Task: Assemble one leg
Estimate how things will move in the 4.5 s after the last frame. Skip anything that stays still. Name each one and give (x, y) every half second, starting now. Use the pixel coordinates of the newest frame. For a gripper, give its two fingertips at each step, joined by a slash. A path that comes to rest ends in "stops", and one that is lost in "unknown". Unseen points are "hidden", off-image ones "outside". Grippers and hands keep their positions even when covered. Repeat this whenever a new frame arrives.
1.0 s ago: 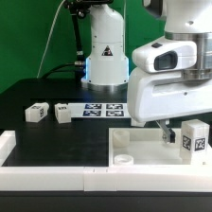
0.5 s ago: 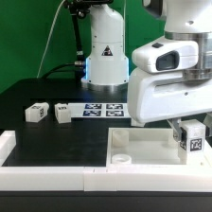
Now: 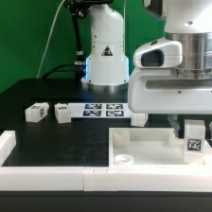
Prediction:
white tagged table leg: (194, 143) (193, 143) (194, 143) (194, 143) (195, 143) (193, 143) (192, 143) (185, 142) (175, 140) (180, 142)
white square tabletop: (161, 151) (161, 151) (161, 151) (161, 151) (161, 151) (160, 151) (159, 151) (153, 149) (144, 146) (149, 148)
gripper: (185, 137)/(204, 137) (185, 135)/(202, 139) (187, 133)/(204, 142) (178, 131)/outside (175, 135)/outside (183, 138)/(206, 134) (185, 137)/(203, 135) (176, 135)/(194, 138) (167, 133)/(184, 138) (159, 130)/(193, 142)

